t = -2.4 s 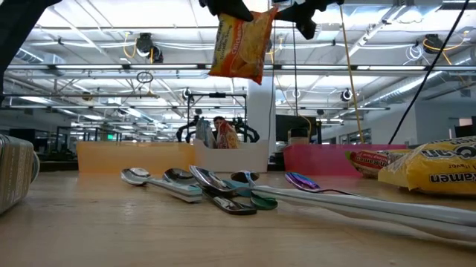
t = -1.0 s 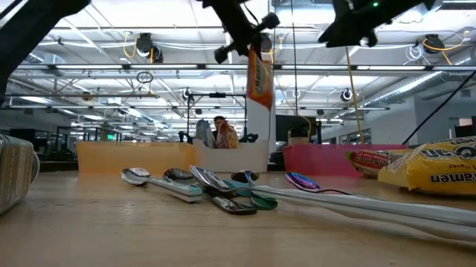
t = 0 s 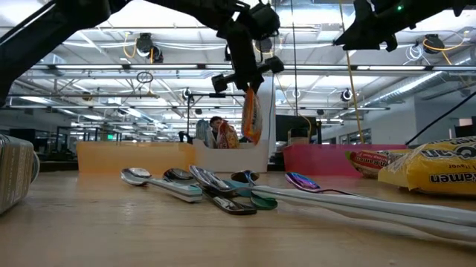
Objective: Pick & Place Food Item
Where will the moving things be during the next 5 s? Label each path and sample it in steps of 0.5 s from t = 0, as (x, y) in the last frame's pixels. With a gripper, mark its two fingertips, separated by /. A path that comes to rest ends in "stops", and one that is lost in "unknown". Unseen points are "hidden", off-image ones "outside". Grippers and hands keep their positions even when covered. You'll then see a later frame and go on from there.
orange ramen packet: (251, 116) (248, 125) (245, 133) (242, 138) stops
robot's left gripper: (254, 97)/(254, 97) (249, 112)/(249, 112) (247, 118)/(247, 118) (238, 124)/(238, 124) (238, 126)/(239, 126) (243, 129)/(245, 128) (244, 129)/(246, 129) (238, 131)/(252, 129) (235, 85)/(250, 81) (197, 23)/(208, 6) (156, 22)/outside
robot's right gripper: (335, 43)/(342, 48) (336, 46)/(342, 50) (334, 49)/(341, 53) (332, 52)/(338, 56) (329, 55)/(335, 60) (329, 55)/(335, 60) (329, 56)/(335, 60) (329, 55)/(335, 60) (327, 50)/(333, 56) (325, 46)/(329, 53) (322, 36)/(324, 49)

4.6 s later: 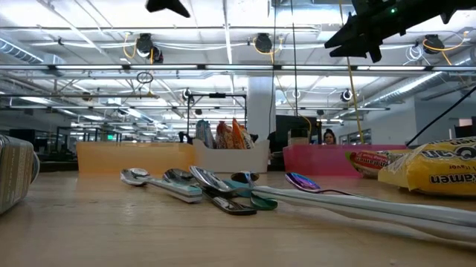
white-handled metal spoon: (162, 185) (162, 185) (162, 185) (162, 185) (162, 185) (163, 186) (168, 179) (189, 137) (218, 76) (245, 26) (260, 18)
robot's left gripper: (186, 17)/outside (144, 33)/(150, 10) (119, 86)/(121, 55) (132, 126)/(141, 103) (132, 164)/(141, 145) (134, 186)/(144, 166) (136, 173)/(137, 171) (137, 97)/(137, 97) (162, 55)/(162, 54) (206, 37)/(206, 37) (225, 22)/(225, 22)
robot's right gripper: (325, 46)/(329, 54) (323, 30)/(324, 45) outside/(309, 0) outside/(280, 19) outside/(278, 22) outside/(281, 18) outside/(281, 17) outside outside outside/(241, 16) (235, 4)/(236, 24)

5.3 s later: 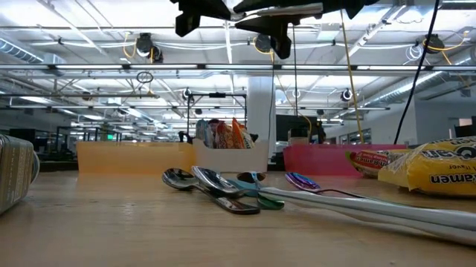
white-handled metal spoon: (269, 13) (269, 19) (269, 25) (272, 19) (264, 10) (266, 12) (266, 13) (266, 20) (260, 6) (217, 2) (167, 19)
robot's left gripper: (227, 18)/(227, 18) (227, 18)/(228, 15) (226, 28)/(228, 17) (227, 33)/(231, 12) (250, 29)/(256, 7) (261, 21)/outside (262, 16)/(264, 7) (262, 12)/(263, 10) outside outside (160, 15)/(161, 14)
robot's right gripper: (236, 12)/(237, 25) (237, 19)/(237, 20) (237, 22)/(237, 22) (245, 16)/(245, 16) (245, 3)/(245, 3) (245, 4)/(245, 4) (245, 4)/(245, 4) (244, 1)/(244, 4) outside/(259, 0) outside/(287, 3) outside/(313, 6)

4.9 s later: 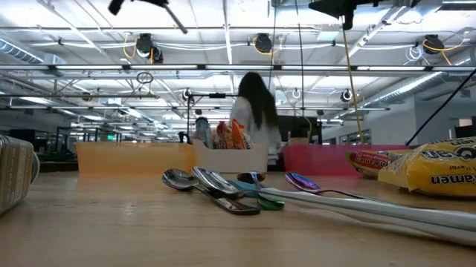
white-handled metal spoon: (167, 10) (164, 54) (155, 98) (157, 123) (161, 135) (158, 144) hidden hidden hidden hidden hidden
robot's left gripper: (166, 7)/(167, 6) (163, 53)/(164, 52) (151, 99)/(152, 98) (155, 124)/(156, 122) (157, 133)/(158, 132) (155, 140)/(155, 139) (154, 148)/(155, 148) (153, 147)/(154, 145) (154, 144)/(155, 141) (162, 138)/(163, 134) (193, 68)/(192, 63)
robot's right gripper: outside/(309, 4) (323, 5)/(325, 18) (325, 12)/(327, 24) (320, 21)/(322, 32) (318, 27)/(320, 38) (318, 33)/(321, 43) (318, 37)/(321, 47) stops

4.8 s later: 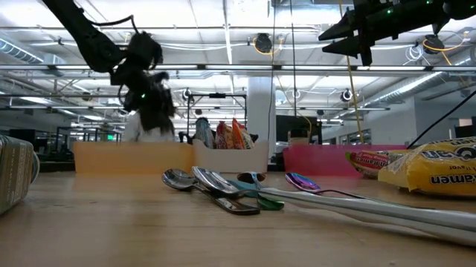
robot's left gripper: (178, 110)/(178, 106) outside (195, 11)/(198, 3) (176, 3)/outside (162, 25)/(163, 19) (173, 34)/(172, 26) outside outside outside outside outside
robot's right gripper: (319, 38)/(322, 48) (319, 31)/(320, 43) (319, 29)/(320, 41) (318, 24)/(318, 38) (305, 12)/(304, 30) outside outside outside outside outside outside

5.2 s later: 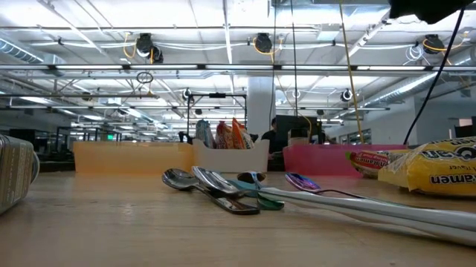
spice jar with tan label: (12, 174) (12, 174) (12, 174) (18, 174) (17, 174) (16, 174) (26, 170) (159, 37) hidden hidden hidden
robot's left gripper: outside outside/(60, 50) outside/(66, 121) outside/(64, 168) outside/(36, 202) outside/(42, 210) outside/(27, 209) (174, 64)/(207, 31) outside outside outside
robot's right gripper: outside outside outside outside outside outside outside outside outside outside outside/(241, 3)

